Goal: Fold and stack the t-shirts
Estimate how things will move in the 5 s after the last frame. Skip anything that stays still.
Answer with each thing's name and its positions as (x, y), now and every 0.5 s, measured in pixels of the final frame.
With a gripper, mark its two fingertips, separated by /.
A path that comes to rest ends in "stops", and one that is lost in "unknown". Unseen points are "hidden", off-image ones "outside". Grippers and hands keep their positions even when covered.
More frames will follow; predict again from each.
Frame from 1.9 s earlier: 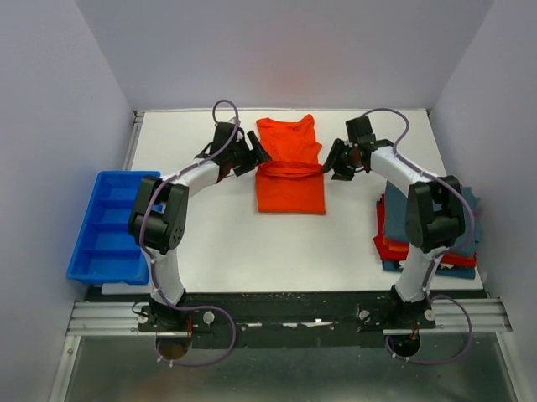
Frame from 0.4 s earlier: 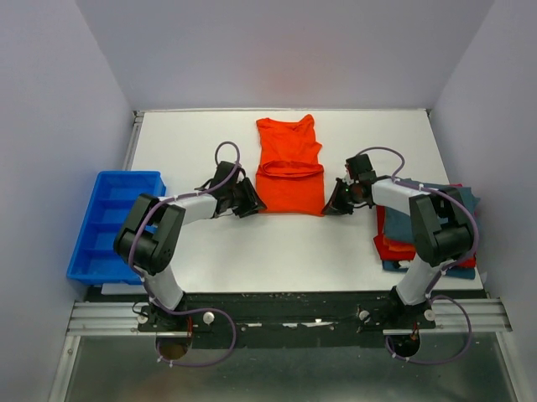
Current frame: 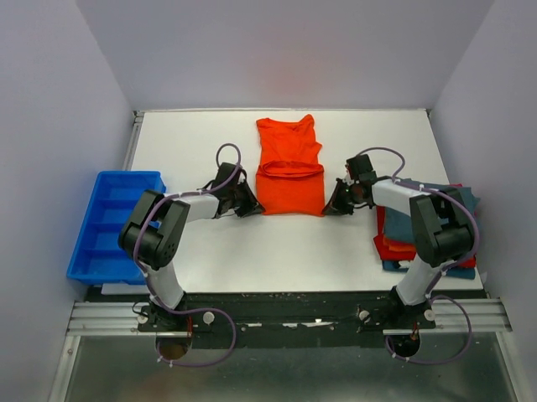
orange t-shirt: (289, 168) (291, 168) (294, 193) (294, 187) (292, 182) (292, 182) (292, 181) (292, 181) (292, 181) (291, 186) (289, 207)
robot's left gripper: (264, 210)/(264, 209) (262, 189)/(262, 189) (263, 222)/(263, 222) (262, 174)/(262, 174) (257, 155)/(272, 143) (255, 158)/(267, 150) (256, 165)/(267, 159) (258, 163)/(268, 156) (261, 158)/(268, 154) (267, 158)/(267, 158) (261, 176)/(261, 176)
robot's right gripper: (323, 213)/(323, 213) (329, 188)/(329, 188) (340, 211)/(340, 211) (338, 172)/(338, 172) (321, 148)/(338, 158) (321, 159)/(333, 166) (316, 160)/(323, 164) (318, 163)/(318, 163) (318, 162)/(318, 162) (319, 164)/(319, 164) (317, 188)/(317, 188)

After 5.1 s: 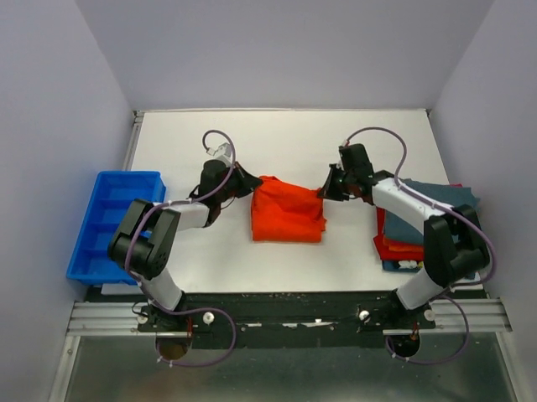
orange t-shirt: (288, 213) (313, 207) (346, 199) (399, 205) (420, 216) (430, 222) (432, 219) (430, 215) stops
robot's left gripper: (262, 180)/(262, 180) (275, 175)/(275, 175) (307, 173)/(307, 173) (372, 190)/(372, 190) (410, 206)/(410, 206) (413, 198)/(413, 198) (414, 184)/(414, 184) (405, 172)/(406, 172) (388, 164)/(400, 164) (417, 177)/(417, 177) (402, 189)/(402, 189)
robot's right gripper: (321, 195)/(321, 195) (345, 181)/(345, 181) (386, 175)/(386, 175) (450, 186)/(450, 186) (504, 207)/(504, 207) (497, 206)/(497, 206) (492, 200)/(492, 200) (474, 190)/(475, 191) (477, 182)/(482, 188) (468, 217)/(468, 217) (468, 232)/(468, 232)

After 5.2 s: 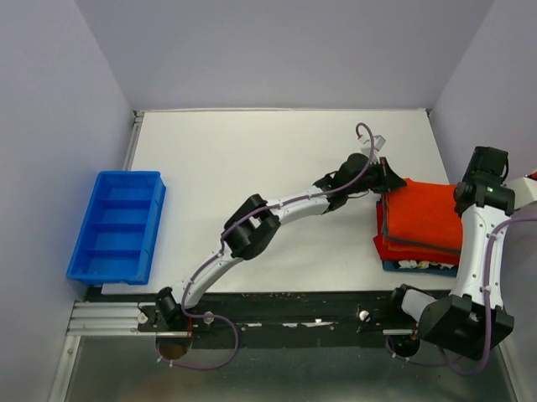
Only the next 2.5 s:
robot's left gripper: (404, 182)/(404, 182) (405, 205)/(405, 205) (396, 225)/(396, 225) (299, 168)/(308, 168) (228, 188)/(254, 187) (218, 198)/(244, 197)
robot's right gripper: (483, 215)/(483, 215) (471, 191)/(471, 191) (464, 201)/(464, 201) (390, 137)/(415, 151) (320, 182)/(343, 181) (319, 194)/(340, 194)

